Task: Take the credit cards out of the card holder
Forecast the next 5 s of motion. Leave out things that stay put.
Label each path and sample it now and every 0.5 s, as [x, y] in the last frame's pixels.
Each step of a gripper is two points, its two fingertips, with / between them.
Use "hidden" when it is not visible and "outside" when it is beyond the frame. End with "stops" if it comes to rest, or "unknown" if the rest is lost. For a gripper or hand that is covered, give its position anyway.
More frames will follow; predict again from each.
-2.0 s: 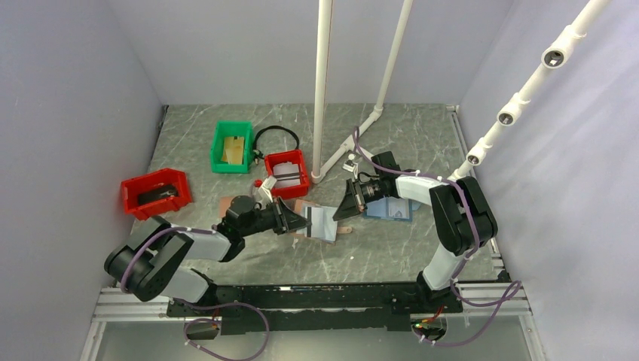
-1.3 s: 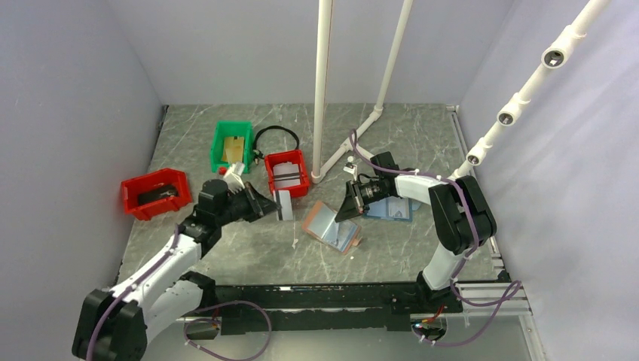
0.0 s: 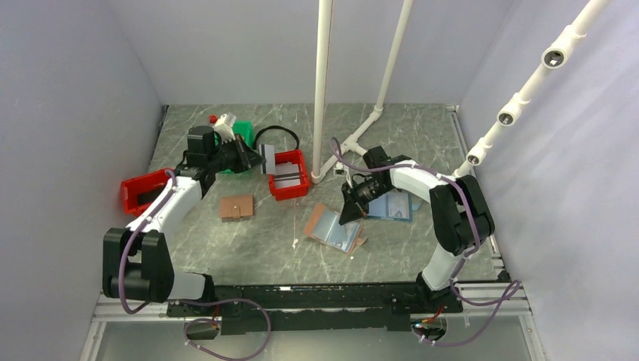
silver card with black stripe: [267, 160] [276, 162] [282, 173] stops
robot's left gripper: [265, 160]/[265, 160] [273, 161]/[273, 161] [273, 163]/[279, 159] [249, 178]/[266, 168] [286, 231]/[301, 230] [301, 224]/[319, 228] [320, 227]/[333, 231] [330, 228]/[341, 232] [332, 228]/[338, 230] [330, 229]/[336, 230] [327, 232]/[334, 233]
robot's right gripper: [340, 223]/[340, 223] [344, 229]/[344, 229] [346, 229]/[346, 228] [346, 222]/[346, 222] [338, 227]/[340, 226] [323, 234]/[326, 232] [323, 233]/[326, 231] [328, 234]/[328, 234] [330, 235]/[331, 234] [333, 231]/[333, 231] [344, 228]/[344, 227]

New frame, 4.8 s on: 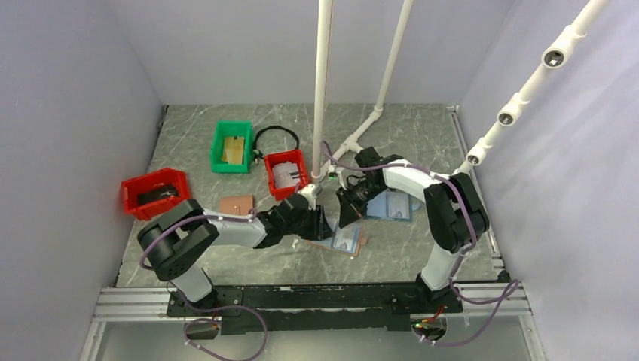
silver printed card: [345, 238] [344, 237] [343, 237] [342, 236] [339, 236] [336, 235] [329, 233] [322, 232] [315, 230] [302, 223] [280, 192]
robot's left gripper: [326, 232]/[333, 233] [332, 234]/[338, 233] [332, 235]/[338, 234] [335, 235]/[338, 234] [335, 235]/[335, 235] [331, 235]/[331, 235] [324, 232]/[324, 232] [316, 231]/[316, 231] [308, 230]/[308, 230] [297, 222]/[297, 222] [274, 197]/[274, 197]
robot's right gripper: [340, 226]/[340, 225] [353, 240]/[354, 238] [353, 237]/[354, 235] [351, 236]/[351, 234] [349, 236]/[349, 235] [346, 236]/[347, 234] stops

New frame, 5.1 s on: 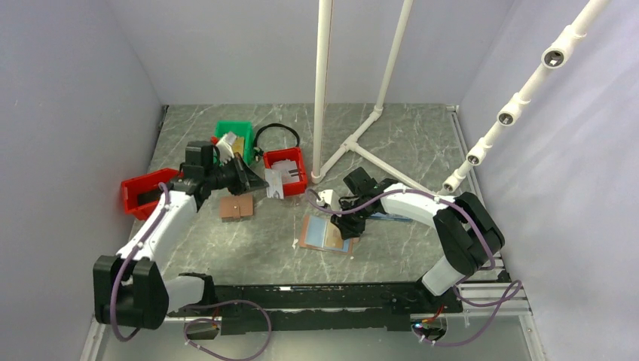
silver printed card: [274, 183] [276, 166] [277, 166] [280, 171] stops
robot's left gripper: [268, 184]/[268, 184] [271, 163]/[271, 163] [272, 164]/[272, 164] [277, 163]/[282, 161] [255, 162]/[270, 156] [267, 188]/[276, 181] [313, 217]/[318, 214] [330, 232]/[331, 231] [326, 236]/[326, 236] stops
robot's right gripper: [343, 238]/[343, 234] [344, 237]/[345, 233] [345, 238]/[346, 233] [345, 238]/[346, 233] [345, 238]/[346, 233] [347, 237]/[348, 232] [349, 230]/[351, 223] [346, 226]/[351, 218] [343, 228]/[348, 222] [343, 225]/[346, 219] [341, 231]/[345, 224]

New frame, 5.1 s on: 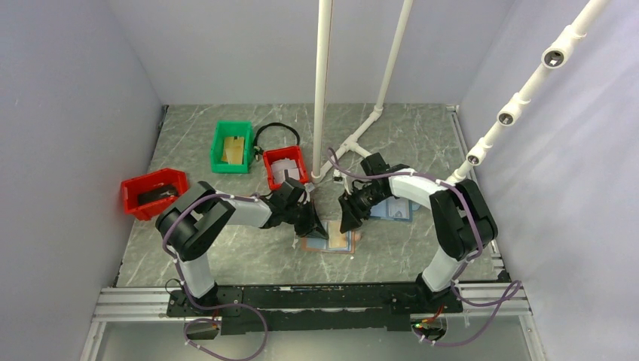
robot's right gripper: [341, 231]/[344, 225] [344, 225]/[350, 217] [343, 228]/[347, 222] [335, 224]/[338, 220] [332, 225]/[334, 222] [331, 225]/[333, 223] [331, 225]/[333, 223] stops

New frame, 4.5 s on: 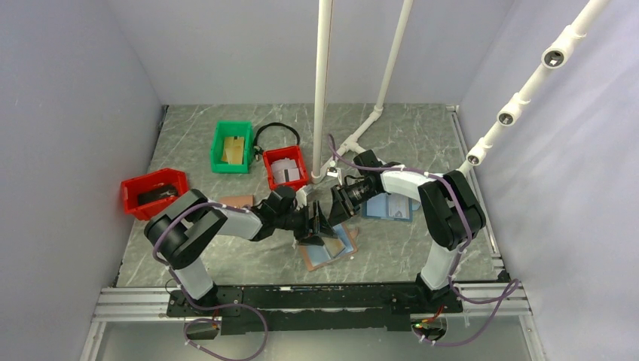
brown card holder with clear sleeves: [326, 246] [325, 247] [324, 249] [325, 252] [329, 256] [329, 264] [329, 267] [329, 267] [330, 267] [330, 266] [333, 252]
robot's left gripper: [323, 242]/[336, 236] [319, 241]/[332, 235] [319, 242]/[333, 235] [323, 240]/[330, 237] [321, 237]/[330, 233] [313, 238]/[321, 235] [313, 242]/[318, 240] [311, 242]/[316, 240] [312, 242]/[316, 239] [312, 241]/[317, 239] [317, 234]/[321, 232]
robot's right gripper: [327, 226]/[330, 225] [327, 227]/[330, 225] [325, 228]/[326, 227] [324, 229]/[326, 228] [324, 231]/[326, 230] [326, 240]/[329, 238] [329, 248]/[332, 243] [330, 248]/[333, 241] [340, 237]/[343, 227] [342, 237]/[343, 236] [356, 207]/[357, 207]

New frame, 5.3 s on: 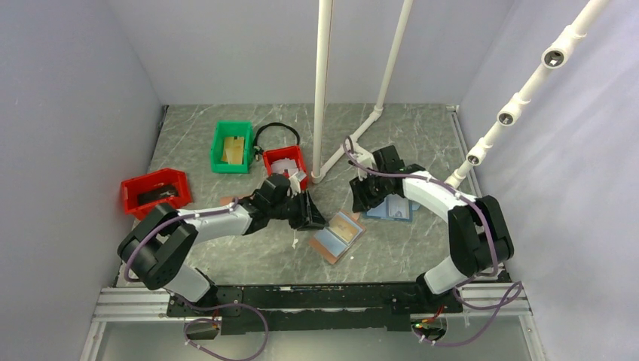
robot's left gripper: [324, 226]/[328, 224] [331, 233]/[332, 232] [327, 240]/[329, 239] [328, 240]/[330, 239] [329, 241]/[335, 235] [323, 239]/[333, 229] stops
robot's right gripper: [354, 210]/[360, 206] [344, 216]/[348, 210] [346, 229]/[350, 223] [346, 229]/[351, 224] [341, 233]/[343, 230] [336, 236]/[338, 234] [333, 236]/[334, 234] [330, 234]/[332, 232] [332, 234]/[335, 230] [328, 237]/[332, 232] [329, 238]/[332, 234]

